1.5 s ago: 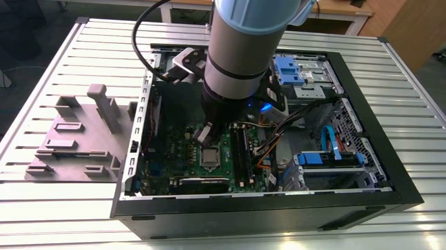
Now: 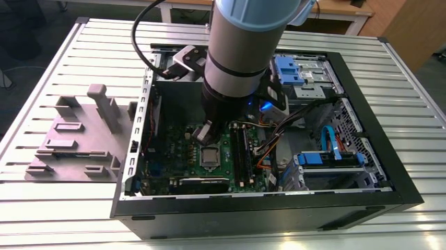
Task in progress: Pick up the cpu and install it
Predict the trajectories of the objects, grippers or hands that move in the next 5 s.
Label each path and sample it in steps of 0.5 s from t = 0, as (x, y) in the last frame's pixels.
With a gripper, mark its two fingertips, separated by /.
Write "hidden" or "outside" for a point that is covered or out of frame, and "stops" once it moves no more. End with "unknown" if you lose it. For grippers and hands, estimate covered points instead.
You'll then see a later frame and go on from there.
gripper: (216, 142)/(216, 142) (216, 142)/(216, 142) (217, 141)/(217, 141) (217, 140)/(217, 140) (218, 140)/(218, 140) (218, 139)/(218, 139) (219, 138)/(218, 138) (219, 138)/(219, 138) (220, 137)/(220, 137) (220, 135)/(220, 135) (220, 133)/(220, 133)

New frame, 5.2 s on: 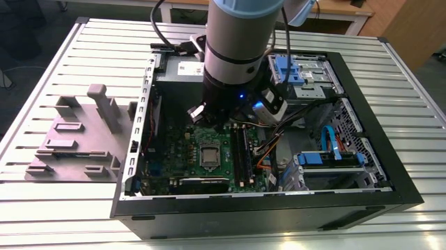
gripper: (220, 131)/(220, 131) (220, 128)/(219, 128) (219, 125)/(219, 125) (220, 123)/(219, 123) (220, 122)/(219, 122) (219, 120)/(219, 120) (220, 118)/(219, 118) stops

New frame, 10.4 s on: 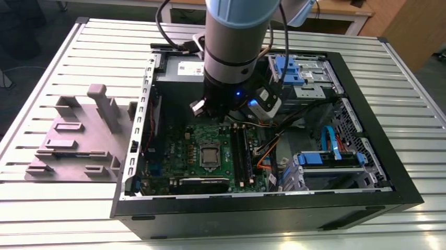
gripper: (221, 122)/(221, 122) (221, 125)/(221, 125) (222, 126)/(221, 126) (222, 128)/(222, 128) (222, 130)/(222, 130) (222, 130)/(222, 130) (222, 132)/(222, 132) (223, 134)/(223, 134) (224, 135)/(224, 135) (224, 137)/(224, 137) (224, 139)/(224, 139)

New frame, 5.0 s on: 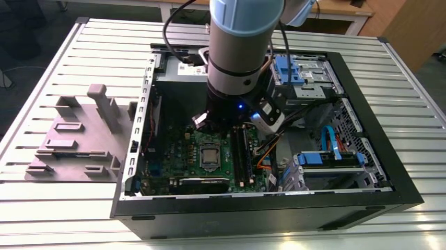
gripper: (224, 139)/(224, 139) (224, 142)/(224, 142) (224, 144)/(224, 144) (224, 147)/(224, 147) (224, 149)/(224, 149) (224, 152)/(224, 152) (225, 153)/(225, 153) stops

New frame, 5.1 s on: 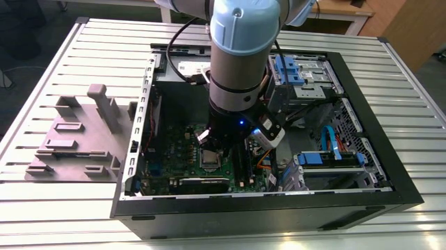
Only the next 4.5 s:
gripper: (227, 156)/(227, 156) (227, 158)/(227, 158) (227, 160)/(227, 160) (227, 161)/(227, 161) (227, 161)/(227, 161) (226, 162)/(226, 162) (226, 164)/(226, 164) (227, 164)/(227, 164) (228, 165)/(228, 165) (230, 166)/(230, 166)

